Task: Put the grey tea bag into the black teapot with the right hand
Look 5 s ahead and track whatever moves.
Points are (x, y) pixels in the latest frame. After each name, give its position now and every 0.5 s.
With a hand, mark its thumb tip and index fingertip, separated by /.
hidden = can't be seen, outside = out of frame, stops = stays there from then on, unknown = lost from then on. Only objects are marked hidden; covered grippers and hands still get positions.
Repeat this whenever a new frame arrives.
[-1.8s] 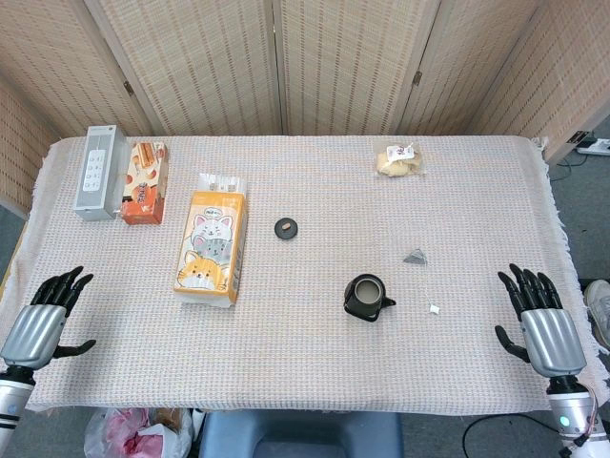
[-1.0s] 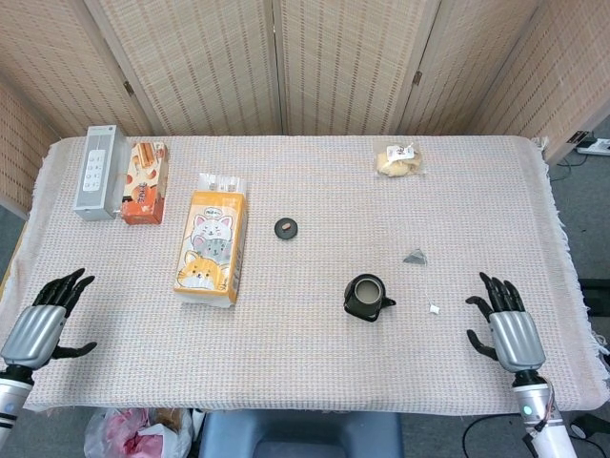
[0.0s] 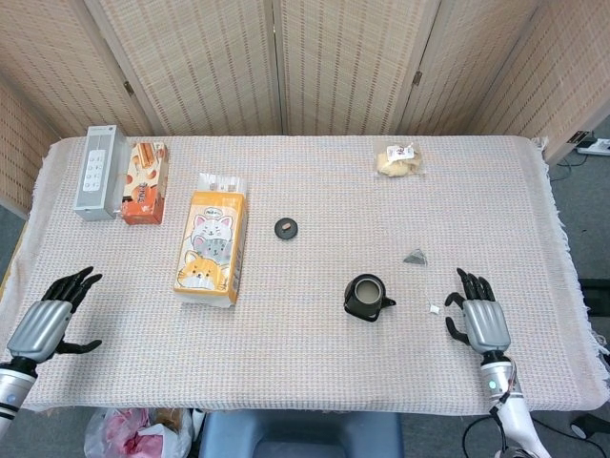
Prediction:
grey tea bag: (416, 258) (416, 258) (416, 258) (416, 258) (416, 258) (416, 267) (409, 317) (396, 276) (371, 300) (371, 282) (371, 279)
left robot hand: (101, 342)/(101, 276) (100, 342)/(100, 275) (98, 342)/(98, 275) (98, 342)/(98, 274) (97, 342)/(97, 274) (97, 342)/(97, 275) (95, 341)/(93, 274) (91, 339)/(88, 272) (86, 337)/(81, 270) stops
right robot hand: (448, 319)/(447, 304) (442, 317)/(440, 303) (435, 316)/(434, 303) (434, 313)/(434, 304) (434, 309)/(435, 304) (434, 299)/(435, 294) (429, 277)/(430, 273) (409, 272)/(410, 267) (394, 266)/(393, 260) (388, 264)/(387, 258) (385, 267)/(384, 261)

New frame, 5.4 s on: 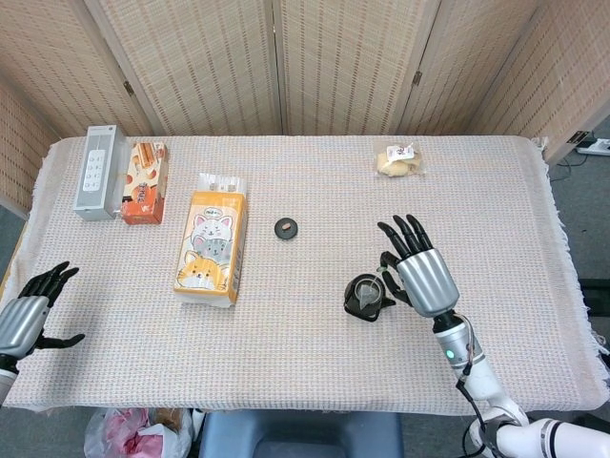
right robot hand: (384, 273)/(383, 267) (394, 264)/(393, 260) (412, 270)/(410, 255) (433, 274)/(426, 226) (426, 287)/(401, 252) (415, 301)/(387, 276) (403, 310)/(377, 287) (392, 312)/(366, 291) stops

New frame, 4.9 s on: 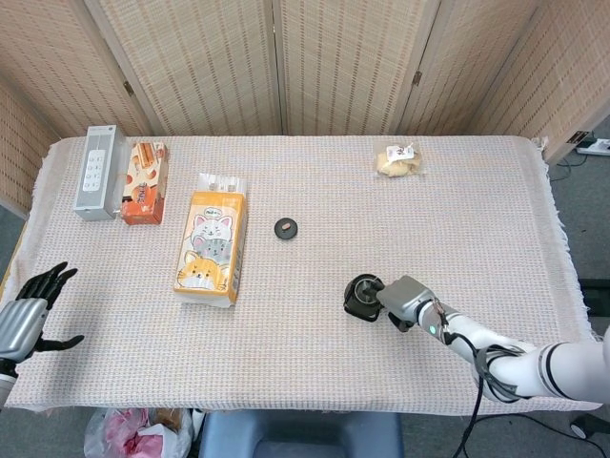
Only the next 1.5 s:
right robot hand: (390, 314)/(365, 291) (411, 306)/(385, 273) (465, 301)/(451, 255) (508, 312)/(510, 261)

